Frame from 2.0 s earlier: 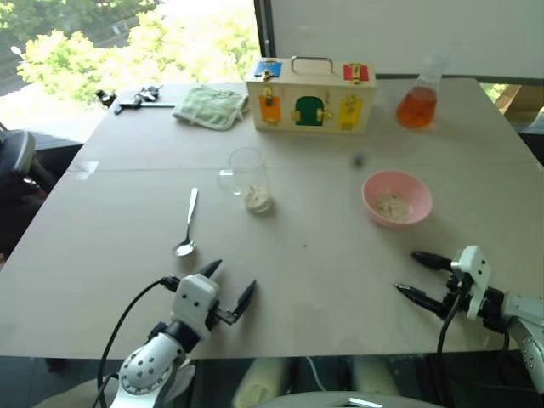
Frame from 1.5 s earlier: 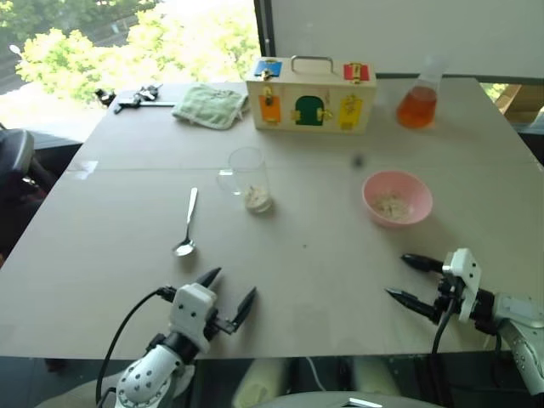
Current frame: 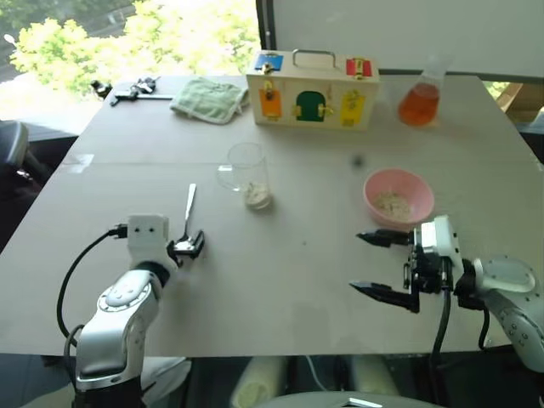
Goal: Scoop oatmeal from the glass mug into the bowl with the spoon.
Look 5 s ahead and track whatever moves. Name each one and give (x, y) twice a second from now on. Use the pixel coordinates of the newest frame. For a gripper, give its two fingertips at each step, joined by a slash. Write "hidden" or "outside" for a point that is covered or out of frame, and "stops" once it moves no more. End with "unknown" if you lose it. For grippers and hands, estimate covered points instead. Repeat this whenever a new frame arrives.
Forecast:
metal spoon: (186, 220) (187, 218) (183, 223) (227, 237) (271, 251) (293, 260) (291, 261) (300, 247) (319, 222) (336, 204) (349, 189)
glass mug: (248, 176) (248, 176) (244, 177) (243, 176) (241, 176) (239, 176) (238, 176) (240, 176) (241, 175) (241, 175) (235, 177)
left gripper: (150, 234)/(201, 231) (157, 224)/(206, 224) (174, 230)/(184, 229) (217, 243)/(224, 244) (259, 257)/(264, 260) (281, 263)/(284, 268) (285, 259)/(287, 265) (257, 238)/(269, 248) (185, 197)/(219, 211) (150, 165)/(196, 184) (179, 154)/(218, 178)
right gripper: (348, 284)/(356, 235) (345, 279)/(354, 231) (343, 275)/(354, 228) (327, 265)/(340, 229) (311, 256)/(325, 231) (309, 253)/(322, 235) (315, 250)/(319, 244) (325, 239)/(329, 233) (348, 217)/(351, 212) (366, 201)/(368, 196) (382, 182)/(384, 178)

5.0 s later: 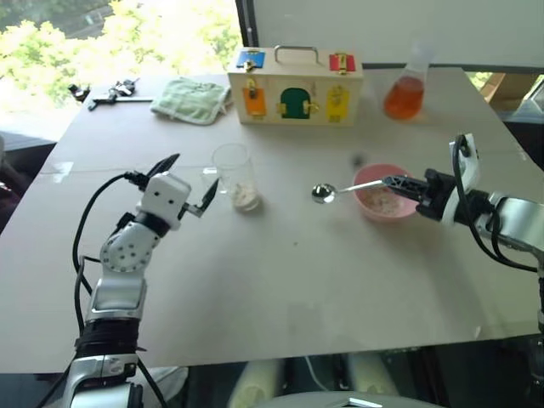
metal spoon: (349, 189) (352, 187) (352, 186) (351, 181) (348, 166) (334, 134) (326, 159) (316, 174) (314, 173) (328, 167) (337, 160)
glass mug: (235, 177) (236, 176) (240, 175) (244, 175) (253, 171) (274, 161) (296, 164) (301, 172) (302, 171) (309, 171) (309, 165)
left gripper: (179, 154)/(218, 178) (180, 154)/(217, 173) (193, 151)/(220, 171) (221, 150)/(224, 165) (234, 141)/(239, 144) (258, 125)/(264, 129) (286, 131)/(290, 135) (297, 136)/(301, 141) (298, 134)/(302, 140) (302, 134)/(305, 140) (298, 131)/(303, 135)
right gripper: (382, 182)/(384, 178) (385, 179)/(388, 175) (386, 179)/(388, 175) (385, 175)/(387, 171) (384, 159)/(386, 154) (373, 122)/(376, 116) (348, 146)/(351, 141) (335, 159)/(338, 155) (333, 158)/(337, 154) (353, 153)/(356, 149) (364, 150)/(366, 145)

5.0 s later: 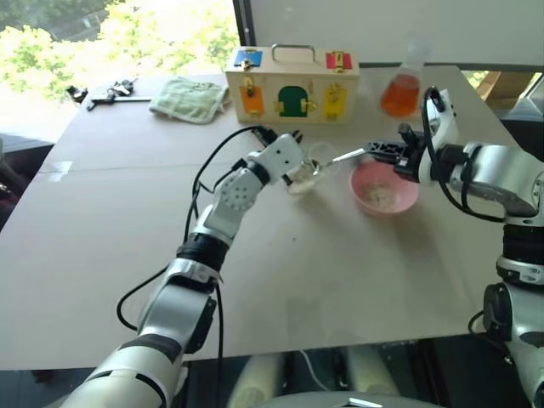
metal spoon: (337, 160) (339, 150) (337, 145) (339, 143) (343, 134) (352, 126) (376, 137) (396, 162) (404, 181) (421, 173) (422, 161)
glass mug: (309, 165) (301, 158) (292, 156) (286, 154) (286, 152) (294, 152) (295, 153) stops
left gripper: (298, 131)/(303, 135) (285, 125)/(289, 128) (275, 122)/(279, 126) (270, 119)/(275, 123) (266, 121)/(270, 124) (268, 122)/(273, 125) (270, 123)/(275, 127) stops
right gripper: (364, 150)/(366, 145) (372, 142)/(375, 137) (370, 139)/(372, 133) (374, 135)/(377, 130) (379, 129)/(382, 124) (389, 123)/(391, 118) (412, 140)/(415, 135) (431, 167)/(434, 162) (436, 180)/(440, 175) (447, 171)/(450, 166) (447, 161)/(450, 156)

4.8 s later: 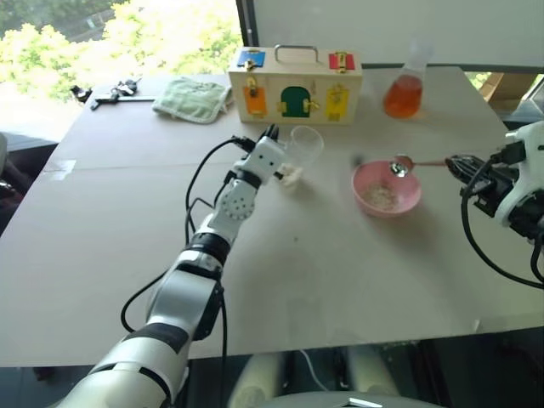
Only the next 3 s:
metal spoon: (423, 164) (420, 157) (379, 144) (336, 149) (301, 158) (271, 173) (264, 166)
glass mug: (298, 155) (299, 155) (301, 155) (304, 158) (290, 158) (261, 174) (260, 174)
left gripper: (274, 124)/(279, 127) (275, 125)/(280, 128) (277, 125)/(282, 129) (281, 128)/(286, 131) (265, 133)/(270, 136) (220, 142)/(246, 149) (197, 165)/(236, 175)
right gripper: (445, 162)/(448, 157) (451, 159)/(453, 154) (414, 143)/(417, 138) (376, 129)/(379, 124) (373, 105)/(377, 99) (377, 155)/(381, 150) (371, 185)/(376, 182)

